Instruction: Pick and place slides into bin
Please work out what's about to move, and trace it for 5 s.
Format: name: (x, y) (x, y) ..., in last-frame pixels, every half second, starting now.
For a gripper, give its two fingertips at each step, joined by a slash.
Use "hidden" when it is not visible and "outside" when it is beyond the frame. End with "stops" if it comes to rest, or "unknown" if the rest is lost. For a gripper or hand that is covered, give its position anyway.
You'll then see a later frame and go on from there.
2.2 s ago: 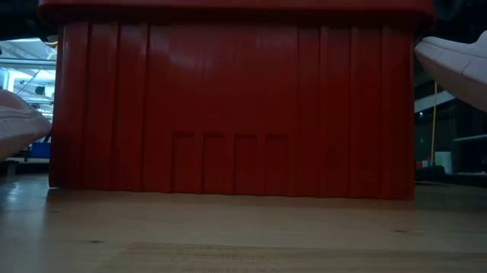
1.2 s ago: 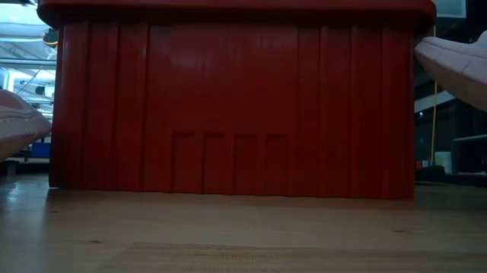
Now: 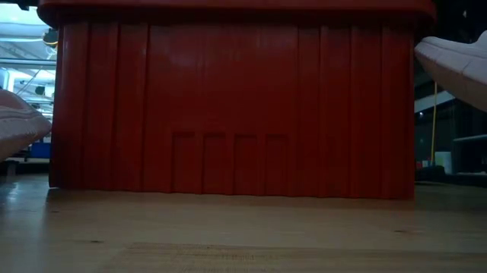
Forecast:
left gripper: outside outside outside outside outside outside outside (44, 58)/(55, 46) (39, 67)/(48, 56) (33, 85)/(30, 74) (32, 96)/(19, 87)

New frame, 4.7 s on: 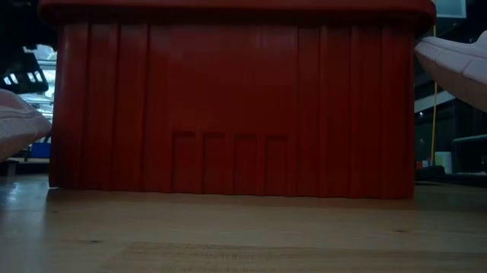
left gripper: (30, 93)/(21, 82) (33, 98)/(17, 90) (36, 103)/(14, 98) (37, 104)/(13, 104) (34, 103)/(11, 108) (23, 107)/(5, 111) (15, 110)/(1, 113) (10, 109)/(0, 112) (9, 107)/(0, 111) (9, 106)/(0, 110) (27, 106)/(4, 110)

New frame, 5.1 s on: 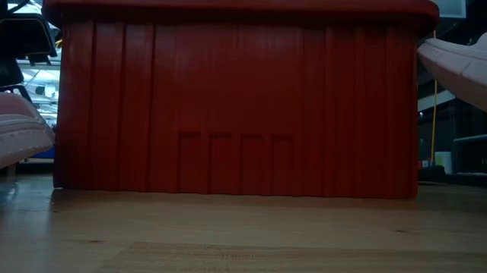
pink slide sandal: (17, 131) (17, 131) (17, 131) (17, 131) (17, 131) (17, 131) (17, 131) (19, 137) (22, 153) (23, 167) (22, 172)
left gripper: (30, 107)/(5, 110) (36, 108)/(6, 110) (30, 108)/(5, 111) (36, 107)/(6, 108) (32, 101)/(4, 105) (35, 104)/(5, 107) (36, 111)/(6, 111) (23, 123)/(3, 120) (18, 131)/(2, 124) (17, 142)/(1, 133) (14, 153)/(0, 143)

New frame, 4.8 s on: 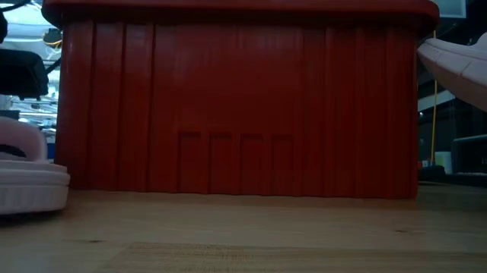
pink slide sandal: (23, 172) (21, 171) (20, 172) (20, 172) (20, 172) (20, 171) (21, 176) (21, 171) (19, 157) (19, 137) (22, 106)
left gripper: (17, 152)/(0, 143) (10, 154)/(0, 144) (8, 156)/(0, 146) (8, 156)/(0, 146) (8, 156)/(0, 146) (9, 156)/(0, 146) (14, 155)/(0, 145) (14, 139)/(0, 129) (10, 112)/(0, 103) (7, 82)/(0, 72) (8, 53)/(0, 42)

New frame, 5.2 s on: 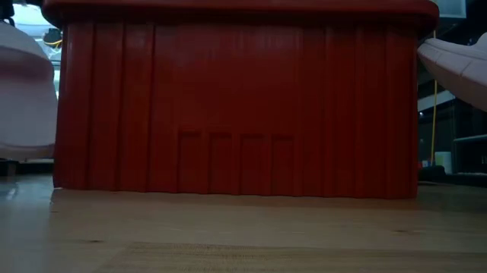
pink slide sandal: (24, 94) (38, 70) (41, 68) (28, 71) (12, 68) hidden hidden hidden hidden hidden hidden
left gripper: (11, 44)/(0, 34) (24, 26)/(6, 22) (25, 26)/(5, 22) (12, 28)/(1, 19) (2, 24)/(0, 12) outside outside outside outside outside outside

